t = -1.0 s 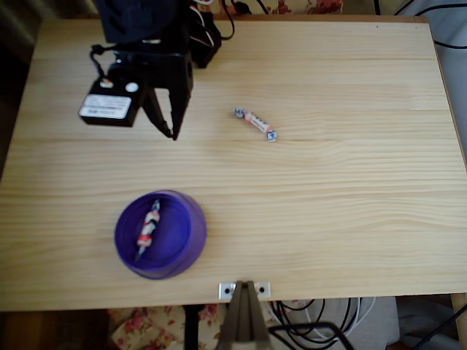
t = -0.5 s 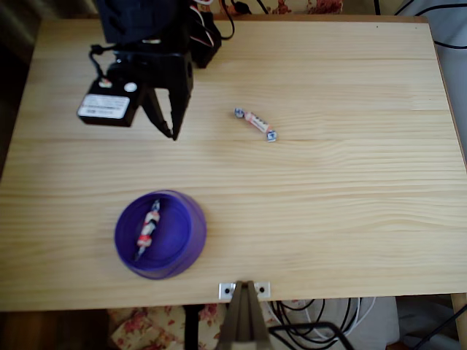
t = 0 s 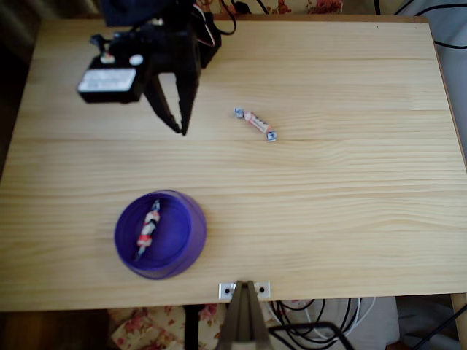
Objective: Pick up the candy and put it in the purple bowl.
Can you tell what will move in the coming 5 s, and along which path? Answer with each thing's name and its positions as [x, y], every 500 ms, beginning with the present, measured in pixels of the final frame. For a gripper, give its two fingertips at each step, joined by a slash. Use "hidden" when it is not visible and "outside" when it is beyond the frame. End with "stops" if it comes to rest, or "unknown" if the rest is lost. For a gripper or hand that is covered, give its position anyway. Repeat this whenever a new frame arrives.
wrapped candy: [256, 123] [256, 123] [256, 123] [256, 123] [256, 123] [227, 149] [192, 181] [156, 213] [156, 224] [164, 230] [169, 233]
black robot gripper: [185, 136]/[179, 133] [223, 108]/[218, 104] [252, 110]/[266, 96] [249, 128]/[267, 113] [250, 131]/[263, 119] [222, 153]/[235, 146] [185, 180]/[200, 179] [148, 207]/[165, 211] [134, 208]/[149, 213] [126, 202]/[139, 207] [128, 188]/[138, 191]

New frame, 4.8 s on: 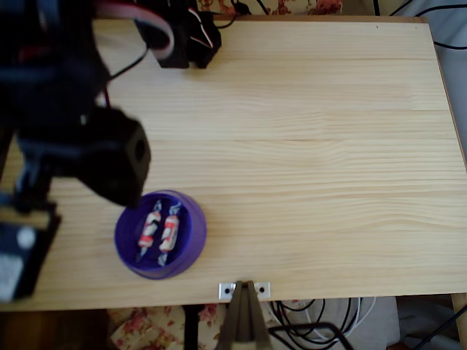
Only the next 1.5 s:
black robot gripper: [120, 198]/[133, 203] [141, 172]/[146, 173] [161, 145]/[160, 143] [173, 129]/[168, 125]

